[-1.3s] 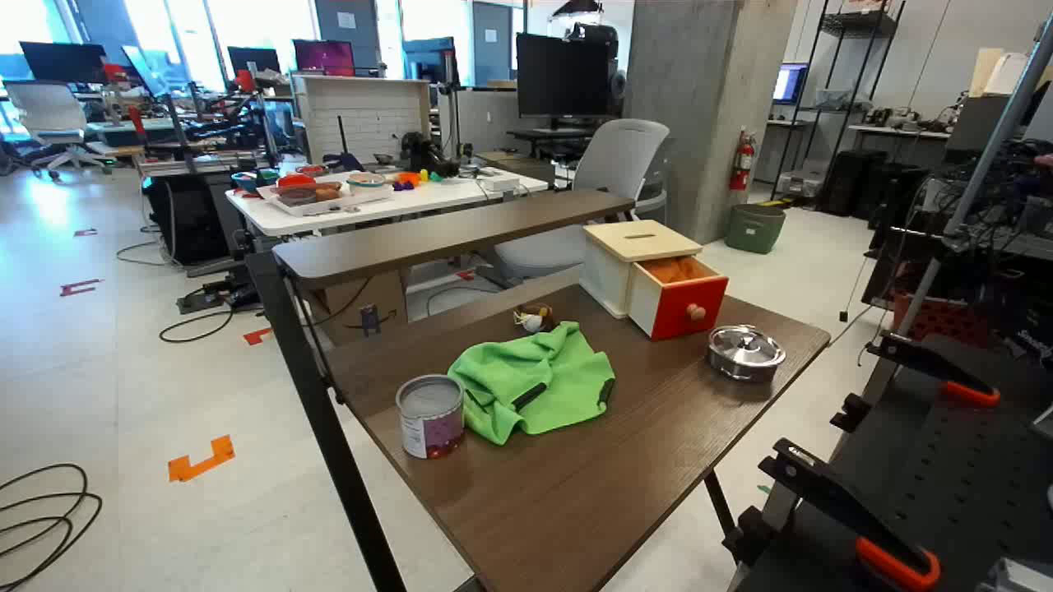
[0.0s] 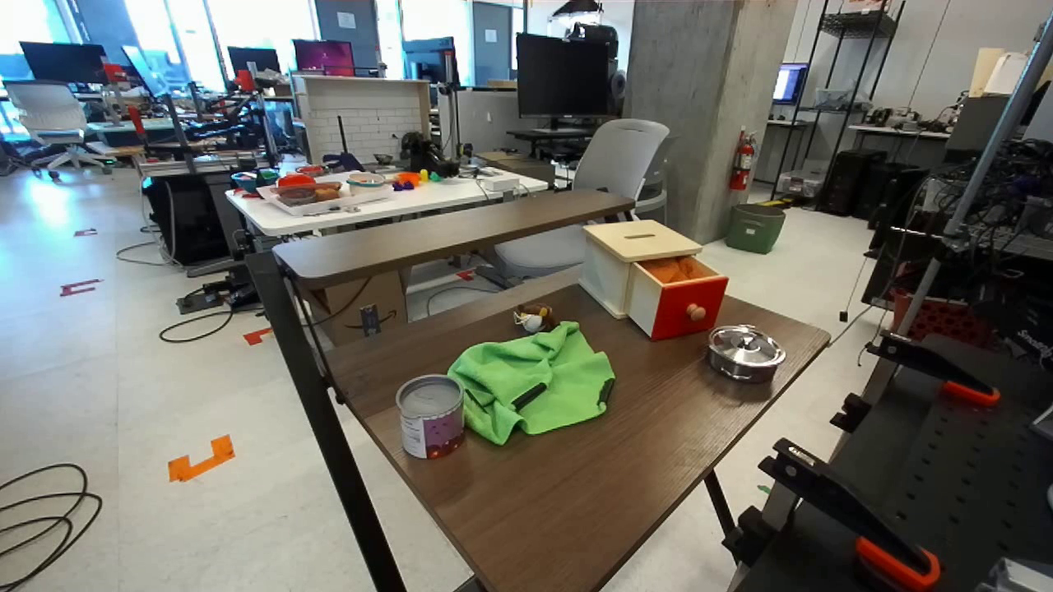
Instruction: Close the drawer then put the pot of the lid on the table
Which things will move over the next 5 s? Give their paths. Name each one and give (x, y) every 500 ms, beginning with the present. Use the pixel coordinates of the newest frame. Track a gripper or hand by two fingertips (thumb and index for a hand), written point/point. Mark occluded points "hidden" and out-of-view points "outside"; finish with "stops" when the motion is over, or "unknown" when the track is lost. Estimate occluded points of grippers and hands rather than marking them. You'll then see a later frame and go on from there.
red wooden drawer: (673, 294) (673, 294) (673, 294) (673, 294) (673, 294) (673, 294) (673, 294) (670, 294) (658, 284) (646, 274) (643, 272)
operator's hand: outside outside (1033, 132)/(1015, 145) (1005, 184)/(983, 193) (980, 218)/(957, 225) (957, 248)/(934, 254) (945, 262)/(923, 271) (934, 252)/(913, 258) (929, 254)/(907, 260) (923, 256)/(902, 261) (968, 233)/(945, 238)
gripper: outside outside (1037, 115)/(897, 110) (904, 202)/(797, 213) (833, 231)/(756, 246) (778, 269)/(714, 282) (745, 299)/(686, 312) (720, 303)/(663, 313) (708, 289)/(651, 295) (711, 277)/(656, 281) (713, 275)/(658, 279)

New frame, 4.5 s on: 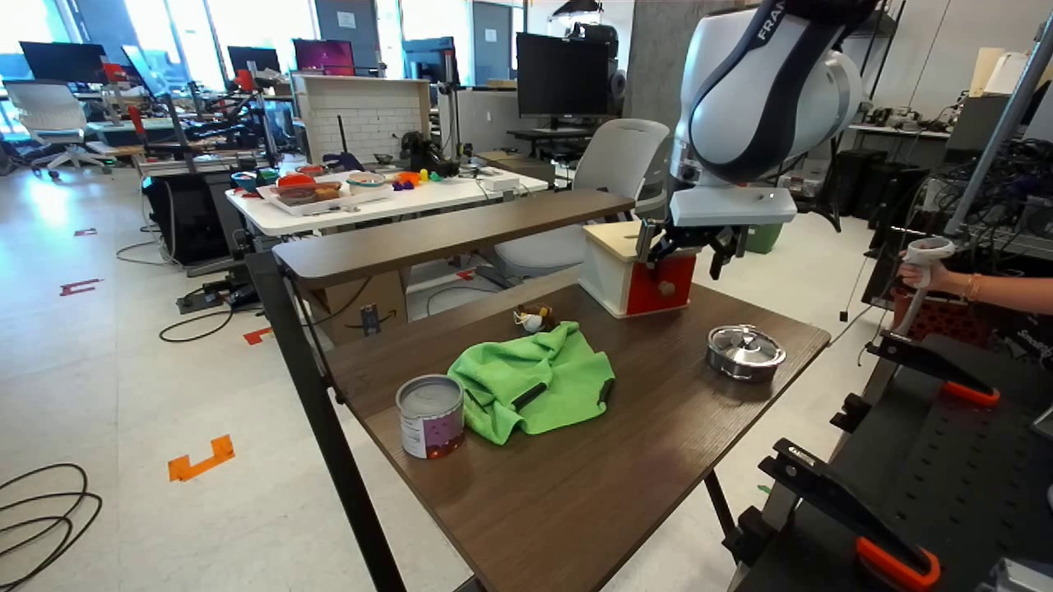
silver pot lid: (747, 345) (747, 345) (747, 345) (747, 345) (747, 345) (747, 345) (746, 344) (737, 343) (733, 341) (703, 349) (684, 372)
operator's hand: (923, 257)/(902, 261) (971, 231)/(948, 236) (1013, 214)/(989, 219) (1029, 225)/(1006, 231) (1007, 243)/(984, 248) (986, 260)/(963, 266) (980, 264)/(957, 270) (999, 244)/(975, 250) (1008, 212)/(983, 218) (990, 231)/(966, 236) (993, 236)/(969, 240)
gripper: (711, 277)/(656, 280) (713, 276)/(659, 280) (732, 288)/(677, 298) (766, 291)/(708, 300) (798, 304)/(739, 310) (791, 323)/(732, 328) (770, 339)/(719, 344) (740, 334)/(721, 336) (737, 336)/(724, 337) (702, 330)/(689, 332) (679, 384)/(664, 387)

